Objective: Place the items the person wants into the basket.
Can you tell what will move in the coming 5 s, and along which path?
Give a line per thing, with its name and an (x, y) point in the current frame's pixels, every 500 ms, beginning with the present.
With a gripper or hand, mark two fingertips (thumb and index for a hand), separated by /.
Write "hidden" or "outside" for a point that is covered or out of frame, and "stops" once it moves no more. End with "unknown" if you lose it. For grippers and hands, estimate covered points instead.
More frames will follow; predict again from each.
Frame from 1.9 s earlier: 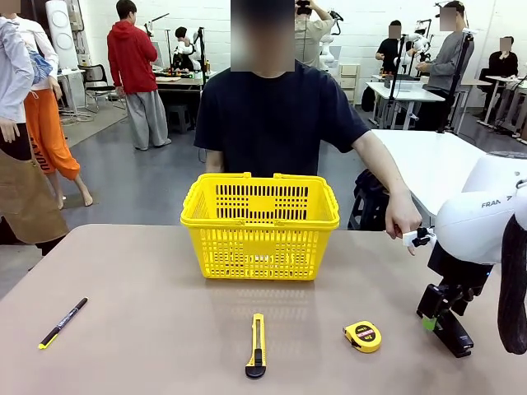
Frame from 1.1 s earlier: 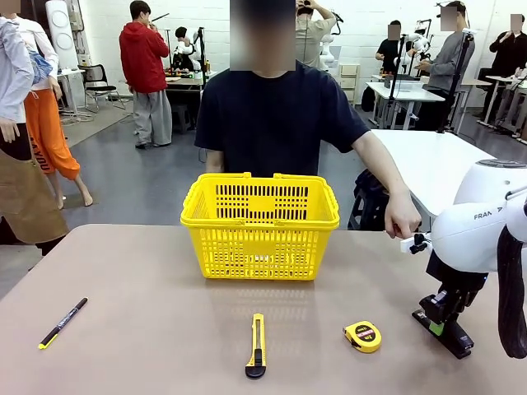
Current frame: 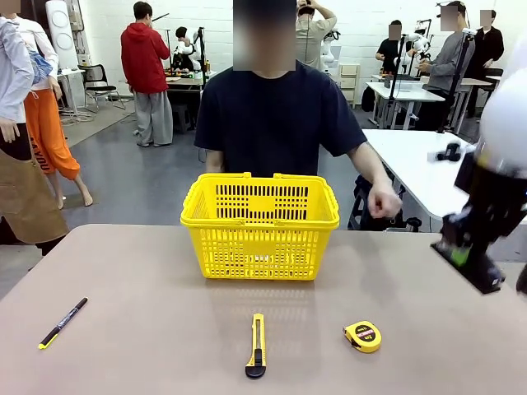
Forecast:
black stapler: (469, 265) (473, 247) (476, 232) (410, 216) (301, 189) (272, 178) (266, 174) (268, 181) (272, 197) (275, 222) (277, 235)
robot's right gripper: (474, 259)/(459, 262) (483, 223)/(465, 225) (482, 222)/(465, 224) (413, 203)/(400, 210) (288, 182)/(285, 191) (266, 167)/(266, 176) (265, 167)/(265, 176) (266, 171)/(267, 179) (271, 190)/(273, 196) (276, 220)/(278, 225) (280, 233)/(281, 238)

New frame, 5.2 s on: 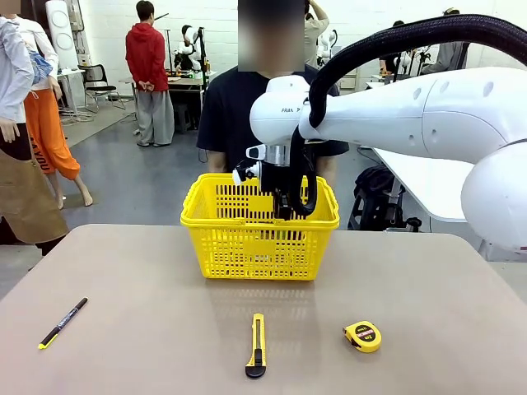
black stapler: (278, 238) (280, 257) (281, 265) stops
robot's right gripper: (279, 230)/(281, 238) (278, 222)/(281, 235) (278, 216)/(281, 230) (305, 142)/(299, 163) (442, 155)/(427, 184) (494, 176)/(474, 207) stops

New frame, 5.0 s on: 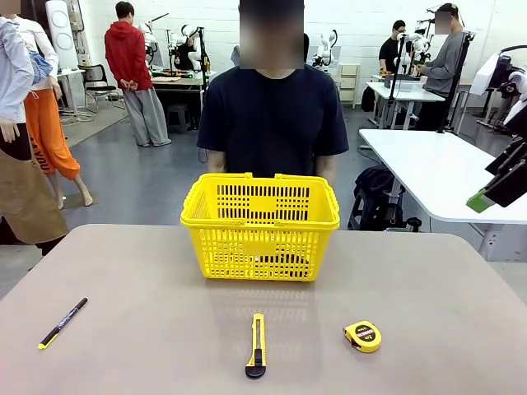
person's hand: outside outside outside outside outside (347, 147)/(352, 148) (356, 223)/(363, 238) (355, 240)/(361, 257) stops
robot's right gripper: (492, 174)/(473, 206) (493, 174)/(475, 206) outside outside outside outside outside outside outside outside (486, 282)/(465, 294)

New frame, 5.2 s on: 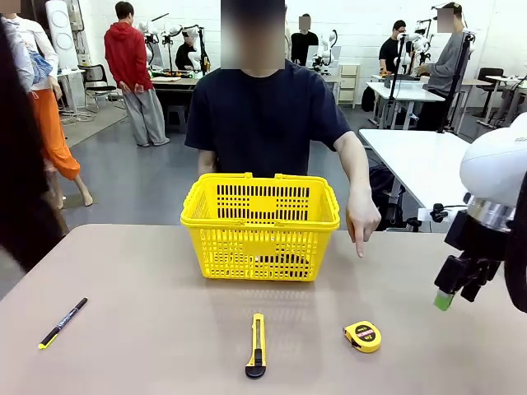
yellow tape measure: (363, 337) (363, 337) (363, 337) (363, 337) (363, 337) (363, 337) (363, 337) (363, 336) (363, 335) (374, 287) (387, 237)
person's hand: (353, 241)/(361, 256) (353, 242)/(359, 258) (352, 242)/(358, 258) (352, 243)/(357, 259) (351, 232)/(358, 255) (353, 214)/(361, 226) outside outside outside outside outside
robot's right gripper: (470, 298)/(444, 307) (462, 298)/(435, 305) (458, 297)/(430, 304) (401, 310)/(368, 318) (377, 313)/(343, 328) (382, 323)/(350, 341) (382, 331)/(351, 349) (375, 339)/(358, 350) (368, 344)/(367, 345) (384, 297)/(360, 308) (409, 230)/(380, 237)

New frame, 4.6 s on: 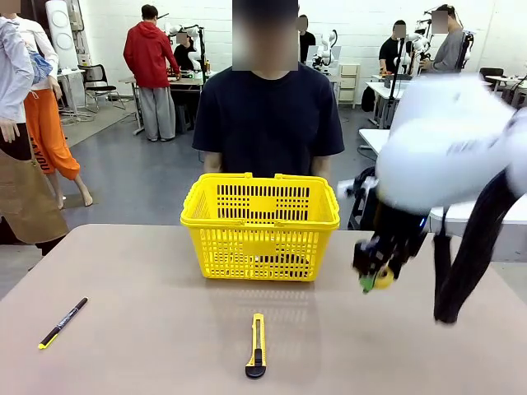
yellow tape measure: (376, 275) (390, 227) (390, 225) (344, 196) (267, 188) (259, 198) (262, 211) (263, 224) (264, 237) (261, 263) (261, 263)
robot's right gripper: (391, 279)/(366, 289) (411, 232)/(381, 239) (410, 230)/(381, 238) (375, 207)/(346, 214) (267, 185)/(245, 192) (273, 198)/(253, 206) (274, 200)/(254, 208) (280, 218)/(261, 226) (285, 231)/(263, 241) (286, 225)/(258, 237) (287, 216)/(259, 228)

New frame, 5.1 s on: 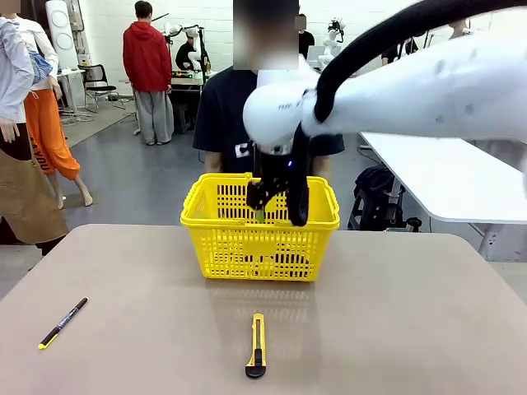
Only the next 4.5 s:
robot's right gripper: (291, 205)/(262, 216) (390, 184)/(354, 187) (451, 242)/(418, 243) (450, 240)/(416, 241) (505, 200)/(479, 198) outside outside outside stops

